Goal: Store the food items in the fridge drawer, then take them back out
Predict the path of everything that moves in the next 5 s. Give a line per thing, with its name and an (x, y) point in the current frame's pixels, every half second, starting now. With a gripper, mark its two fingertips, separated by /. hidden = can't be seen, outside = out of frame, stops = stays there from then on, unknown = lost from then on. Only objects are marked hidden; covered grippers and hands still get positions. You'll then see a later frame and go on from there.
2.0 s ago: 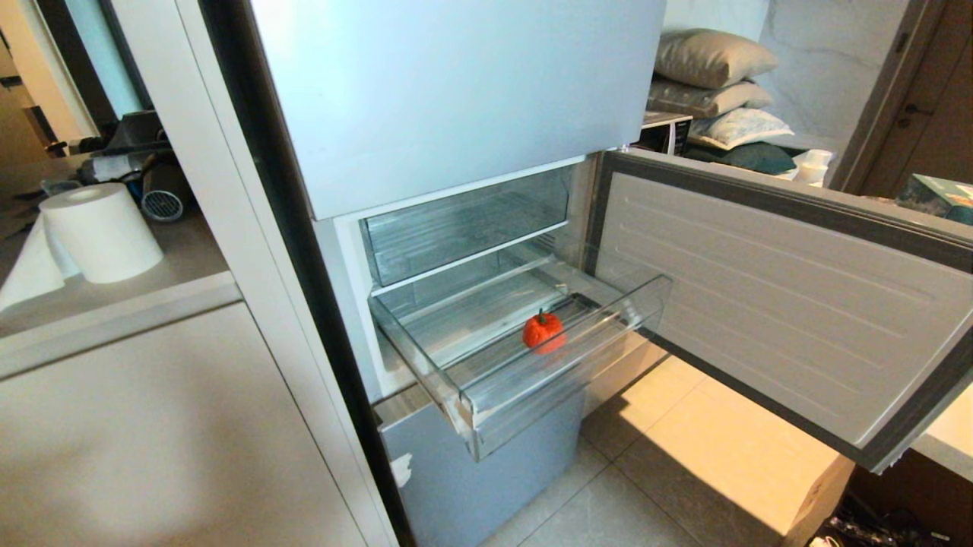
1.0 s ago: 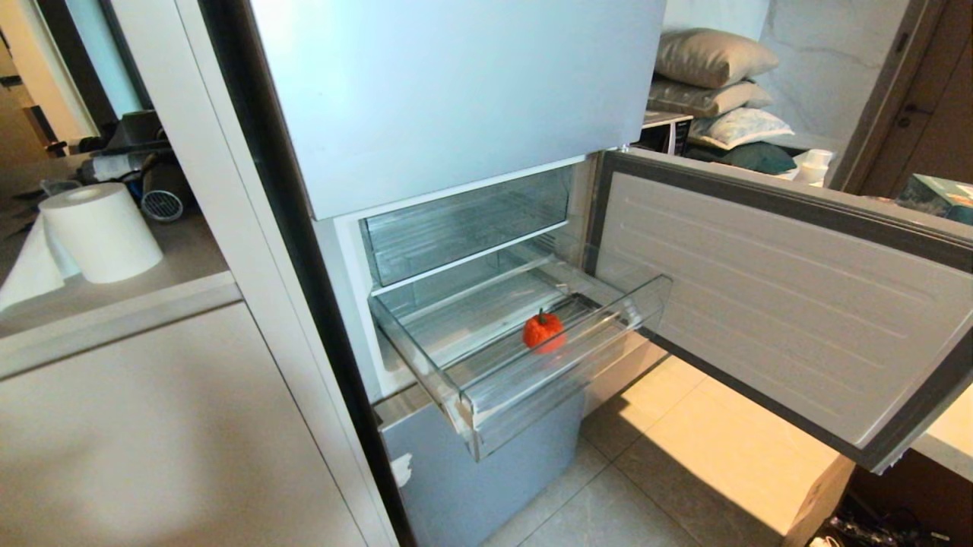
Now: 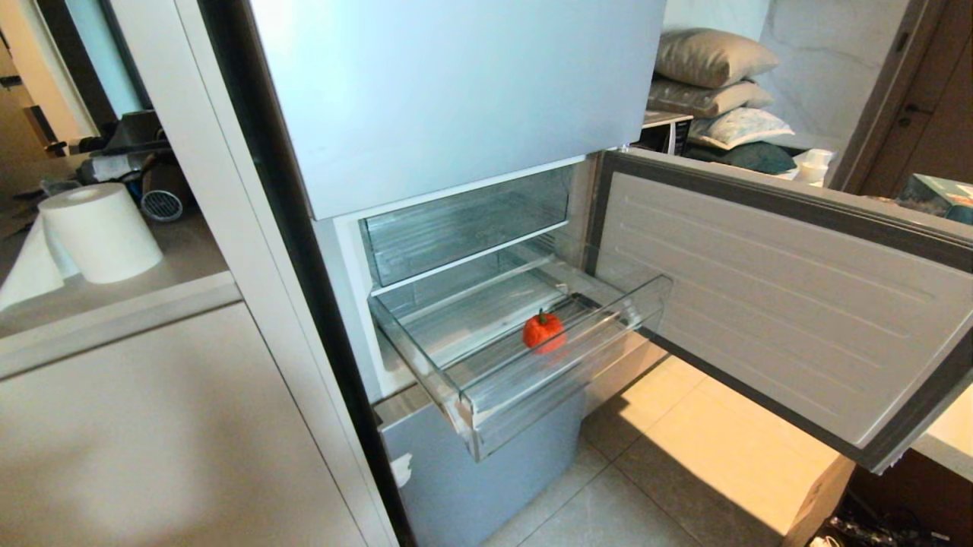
red apple: hidden hidden hidden (829, 249) (681, 271) (533, 293) (485, 380) (482, 386) (482, 386) (462, 364) (435, 334)
orange bell pepper: (543, 333) (543, 333) (543, 333) (543, 333) (543, 333) (543, 333) (543, 333) (543, 333) (543, 333) (524, 317) (499, 296)
clear plastic fridge drawer: (512, 340) (512, 340) (512, 340) (512, 340) (512, 340) (512, 340) (512, 340) (512, 340) (512, 340) (500, 326) (483, 307)
robot's right gripper: outside outside/(834, 176) outside (728, 229)/(772, 241) (534, 249)/(575, 253) (492, 286)/(534, 286) (487, 262)/(538, 265) (557, 284)/(562, 284) (635, 401)/(636, 401) (573, 390)/(574, 390) (509, 298)/(510, 298)

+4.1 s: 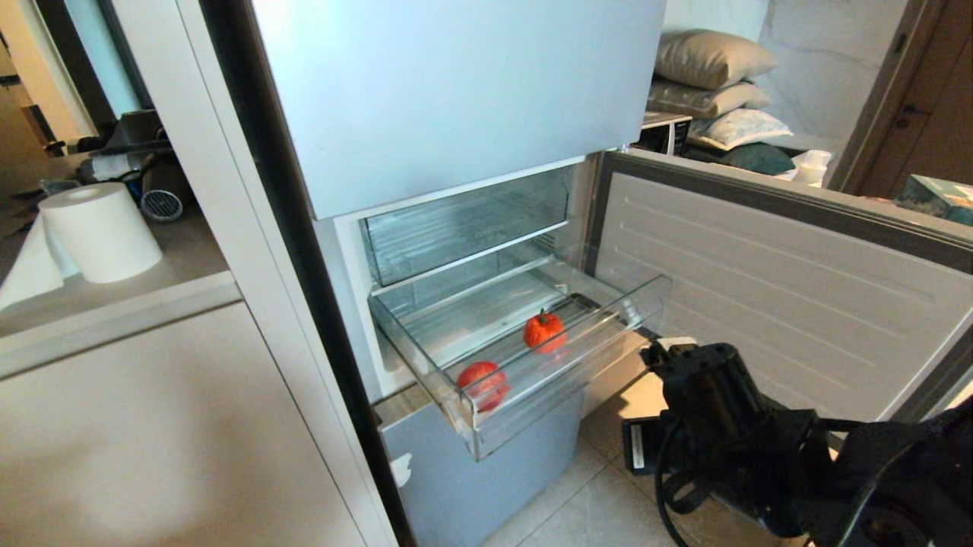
red apple: (482, 386) (455, 356) (427, 326) (406, 307) stops
orange bell pepper: (543, 333) (517, 312) (490, 290) (467, 275) stops
clear plastic fridge drawer: (512, 340) (496, 321) (479, 302) (467, 290) stops
robot's right gripper: (628, 411)/(629, 411) (548, 369)/(549, 369) (507, 297)/(508, 297) (561, 374)/(563, 374) (731, 365)/(732, 365) outside outside outside outside outside outside

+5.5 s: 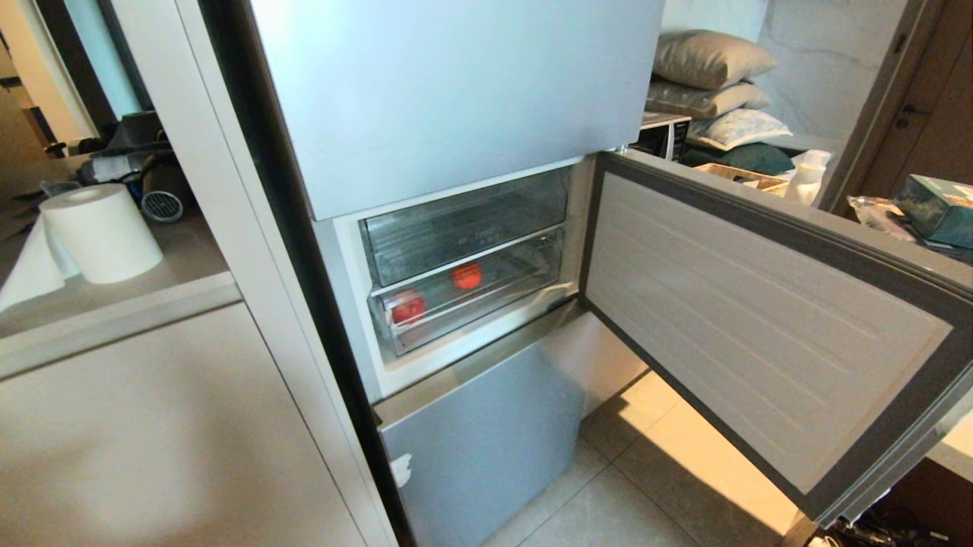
silver fridge door with white tape: (777, 319) (764, 337) (692, 355) (544, 324) (499, 307) (533, 324) (585, 351) (552, 340) (495, 294) (479, 280) (479, 280)
robot's right gripper: outside (924, 328)/(924, 330) (747, 320)/(747, 321) (574, 282)/(576, 283) (628, 310)/(629, 311) (698, 358)/(699, 359) (634, 332)/(635, 332) (578, 320)/(579, 320) (438, 244)/(439, 244) (417, 281)/(419, 281) (595, 350)/(597, 350)

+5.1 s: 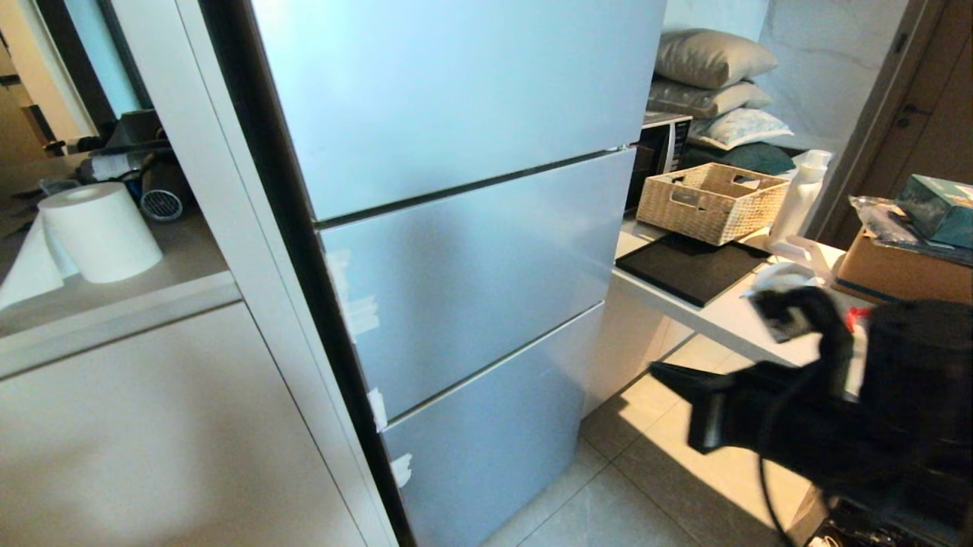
robot's left gripper: outside outside outside outside outside outside outside (129, 343)/(131, 342) (227, 246)/(228, 245) (278, 255)/(280, 253) (310, 262)/(311, 261)
robot's right gripper: (644, 355)/(645, 354) (947, 519)/(948, 519) outside outside outside stops

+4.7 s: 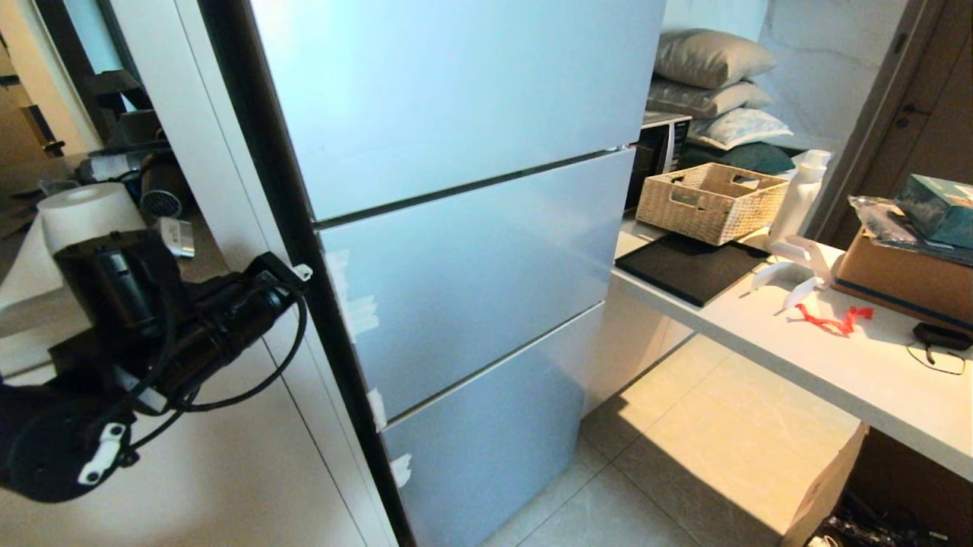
robot's left gripper: (291, 257)/(292, 256) (322, 265)/(324, 263) (342, 278)/(344, 276) (328, 281)/(329, 280) (278, 246)/(280, 244) (301, 249)/(302, 247) (328, 261)/(329, 260) (342, 268)/(343, 267) (338, 284)/(340, 282) (294, 312)/(296, 310) (275, 250)/(277, 248)

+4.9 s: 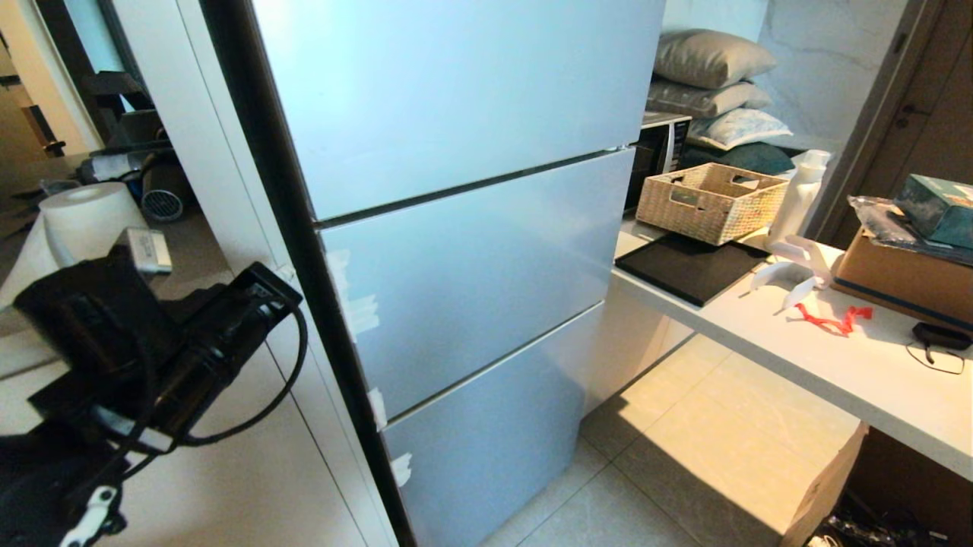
silver fridge door with white tape: (479, 280) (479, 280) (481, 282) (483, 286) (494, 297) (529, 323) (590, 341) (723, 338) (778, 311) (776, 296) (772, 292)
robot's left gripper: (272, 255)/(273, 254) (303, 248)/(305, 246) (320, 255)/(321, 253) (338, 265)/(339, 264) (341, 279)/(343, 278) (382, 309)/(384, 308) (360, 344)/(362, 343) (154, 311)/(158, 311) (7, 514)/(12, 515) outside outside

